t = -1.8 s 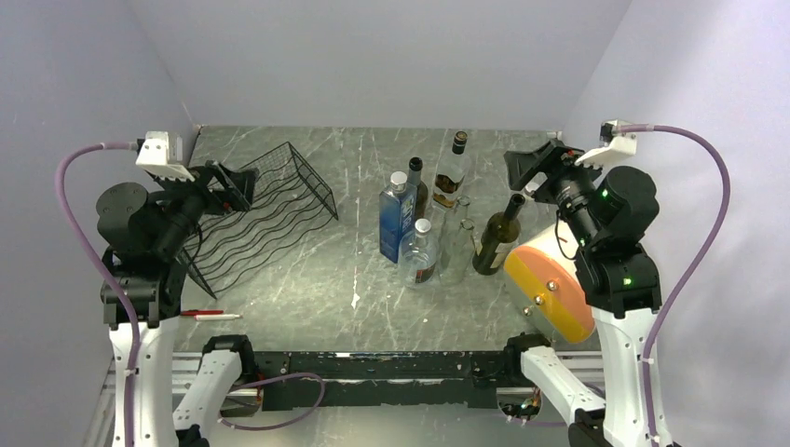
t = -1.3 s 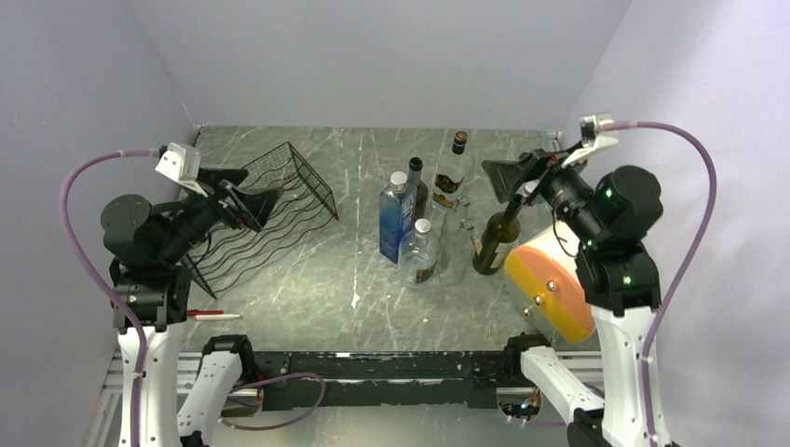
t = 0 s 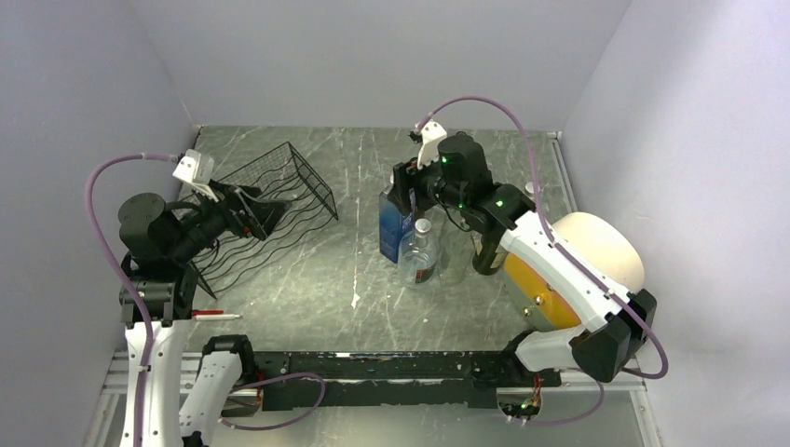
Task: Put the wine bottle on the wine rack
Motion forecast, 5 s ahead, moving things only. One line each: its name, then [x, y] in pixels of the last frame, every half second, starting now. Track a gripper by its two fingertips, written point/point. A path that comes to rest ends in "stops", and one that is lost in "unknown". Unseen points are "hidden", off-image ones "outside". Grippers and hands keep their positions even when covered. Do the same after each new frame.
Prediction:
blue square bottle: [395, 220] [395, 220] [390, 221] [380, 219] [362, 212] [359, 213] [357, 214] [370, 182] [375, 171] [374, 168] [373, 164]
robot's left gripper: [260, 189]/[289, 201] [262, 191]/[290, 201] [266, 193]/[293, 202] [274, 194]/[298, 203] [317, 211]/[339, 224] [340, 214]/[363, 237] [356, 217]/[370, 233] [355, 186]/[371, 209] [361, 153]/[369, 178] [380, 143]/[378, 163] [382, 149]/[378, 169]
robot's right gripper: [388, 196]/[412, 184] [384, 204]/[410, 187] [384, 206]/[402, 189] [374, 200]/[393, 185] [365, 182]/[385, 173] [363, 183]/[383, 175] [362, 184]/[382, 176] [391, 171]/[420, 157] [427, 172]/[461, 153] [403, 194]/[435, 175] [389, 206]/[416, 188]

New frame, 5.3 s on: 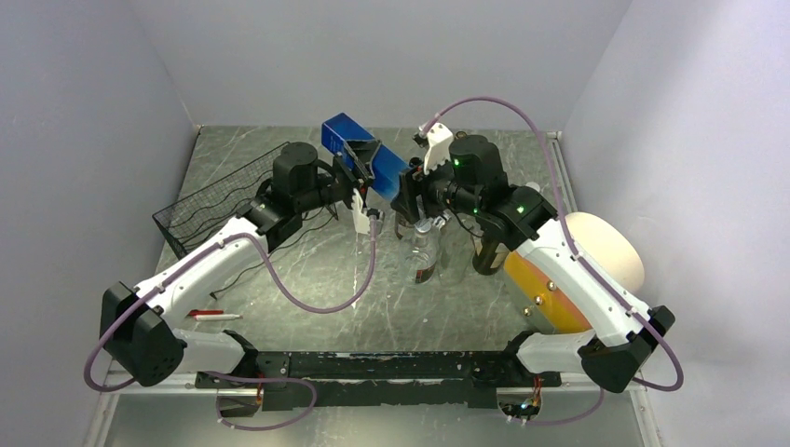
blue square bottle: [373, 164] [374, 163] [382, 161] [358, 207] [325, 274] [322, 264] [315, 240] [307, 211] [303, 195] [306, 188] [317, 184]
black wire wine rack: [248, 215] [248, 215] [248, 215] [248, 215] [248, 215] [248, 215] [248, 215] [248, 215] [248, 211] [252, 204] [259, 195]
robot's left gripper: [381, 146]/[377, 167] [380, 135]/[376, 170] [338, 125]/[365, 167] [295, 152]/[332, 174] [284, 159]/[323, 176] [292, 164]/[331, 180] [297, 169]/[335, 185] [291, 169]/[330, 184] [284, 166]/[325, 180] stops
robot's right gripper: [392, 204]/[413, 190] [393, 203]/[413, 192] [397, 192]/[420, 184] [370, 241]/[387, 228] [347, 298]/[359, 280] [343, 284]/[360, 268] [327, 267]/[345, 254] [313, 241]/[331, 230] [313, 230]/[331, 220] [314, 218]/[334, 211] [325, 211]/[344, 203]

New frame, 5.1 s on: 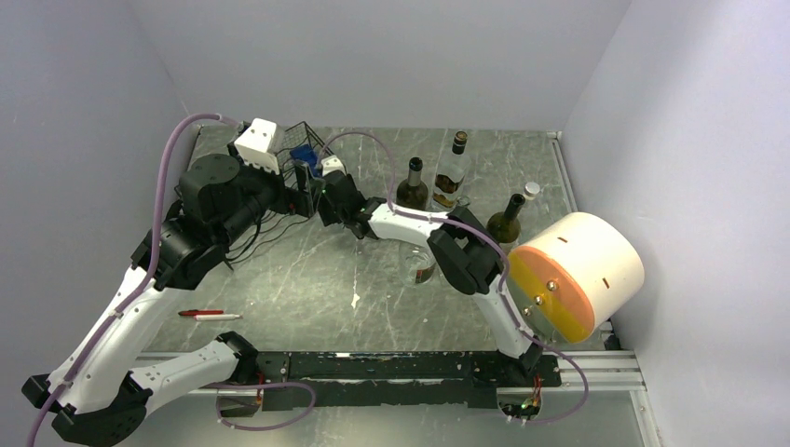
dark wine bottle with brown label: [411, 200] [411, 200] [411, 200] [411, 200] [411, 200] [409, 200] [404, 202] [393, 207] [383, 211] [381, 208] [379, 206]
robot's left gripper: [282, 168]/[323, 181] [280, 167]/[321, 181] [269, 163]/[311, 180] [283, 182]/[319, 203] [297, 209]/[331, 222] [295, 212]/[329, 222] [298, 202]/[332, 213] [334, 209]/[362, 222] [362, 209]/[384, 231] [376, 215]/[391, 246] [379, 218]/[390, 248]
robot's right gripper: [326, 210]/[344, 202] [319, 197]/[346, 186] [331, 180]/[362, 170] [380, 158]/[415, 155] [400, 176]/[426, 175] [407, 173]/[419, 172] [404, 172]/[412, 170] [402, 165]/[410, 162] [389, 176]/[396, 173] [386, 190]/[392, 186] [384, 200]/[407, 184]

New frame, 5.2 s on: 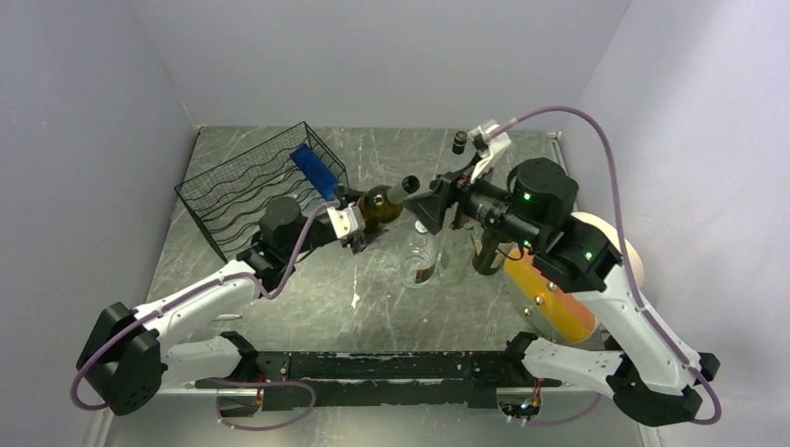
dark wine bottle with brown label: [378, 205] [371, 196] [362, 195] [358, 198] [360, 198] [371, 189] [343, 212] [328, 242] [317, 245] [304, 240] [297, 225]
robot's left gripper: [377, 196]/[388, 229] [373, 168]/[377, 199] [372, 174]/[367, 198] [370, 177]/[362, 200] [369, 173]/[361, 202] [348, 171]/[359, 211] [294, 168]/[333, 184] [294, 169]/[331, 177] [292, 175]/[329, 179] [281, 178]/[319, 182] [269, 180]/[309, 183]
robot's right gripper: [404, 199]/[429, 182] [421, 205]/[446, 188] [396, 237]/[417, 220] [389, 243]/[397, 237] [390, 243]/[398, 237] [396, 234]/[405, 229] [370, 255]/[379, 250] [355, 284]/[363, 278] [346, 287]/[355, 281] [327, 275]/[336, 270] [314, 257]/[323, 252]

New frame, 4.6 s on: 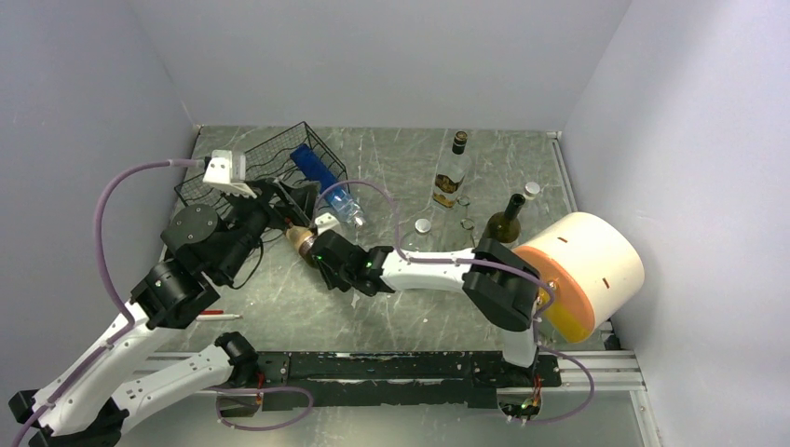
dark wine bottle with brown label: [302, 240] [296, 223] [296, 209] [296, 203] [296, 201] [297, 201] [300, 199] [300, 198] [295, 197] stops
robot's right gripper: [325, 274]/[334, 269] [313, 251]/[322, 246] [312, 237]/[321, 231] [298, 233]/[323, 219] [301, 222]/[329, 209] [319, 239]/[335, 230] [329, 249]/[333, 247] [326, 247]/[334, 242] [325, 229]/[342, 221] [377, 204]/[404, 197] [407, 231]/[434, 224]

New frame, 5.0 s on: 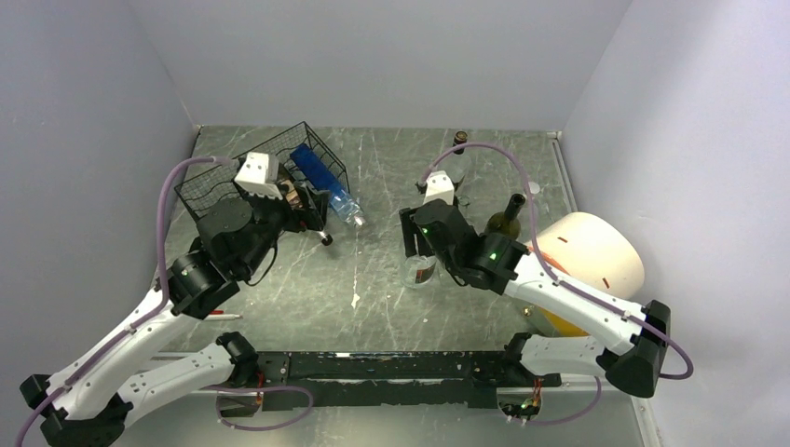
short clear glass bottle: [418, 254] [418, 256] [402, 260] [386, 268] [379, 278] [382, 280] [382, 281] [379, 282] stops
robot's left gripper: [289, 185]/[328, 191] [292, 186]/[331, 192] [293, 192]/[332, 195] [314, 215]/[347, 215] [339, 238]/[368, 238] [339, 248]/[367, 251] [341, 253]/[367, 256] [348, 262]/[369, 264] [347, 259]/[367, 261] [345, 258]/[365, 259] [342, 255]/[363, 255]
robot's right gripper: [407, 232]/[434, 224] [412, 228]/[431, 223] [404, 227]/[417, 223] [377, 232]/[388, 228] [402, 274]/[413, 269] [405, 309]/[416, 303] [405, 318]/[415, 311] [407, 327]/[417, 320] [391, 321]/[408, 310] [392, 317]/[406, 307] [393, 312]/[402, 306]

